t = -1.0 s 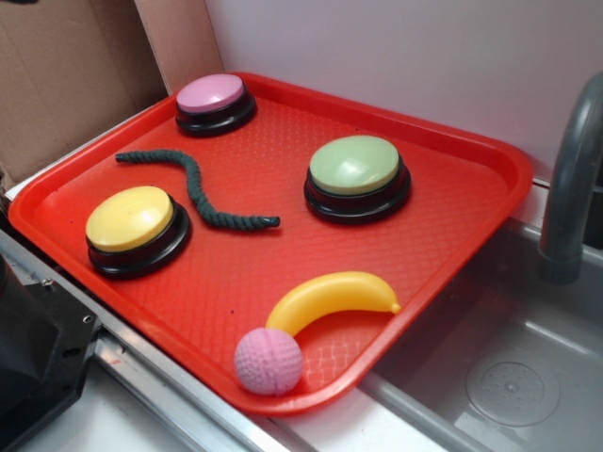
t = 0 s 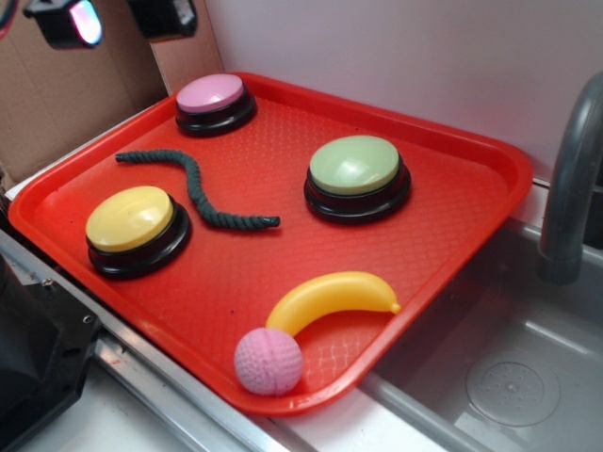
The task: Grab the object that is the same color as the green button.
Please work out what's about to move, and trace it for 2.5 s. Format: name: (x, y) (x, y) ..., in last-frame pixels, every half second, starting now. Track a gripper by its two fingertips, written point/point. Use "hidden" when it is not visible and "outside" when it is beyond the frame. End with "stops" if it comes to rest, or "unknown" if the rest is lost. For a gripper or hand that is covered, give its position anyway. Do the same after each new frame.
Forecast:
robot's right gripper: (97, 54)/(171, 45) (169, 130)/(238, 116) (179, 172)/(242, 155) (182, 184)/(241, 165) (193, 180)/(224, 169) (192, 176)/(210, 172)

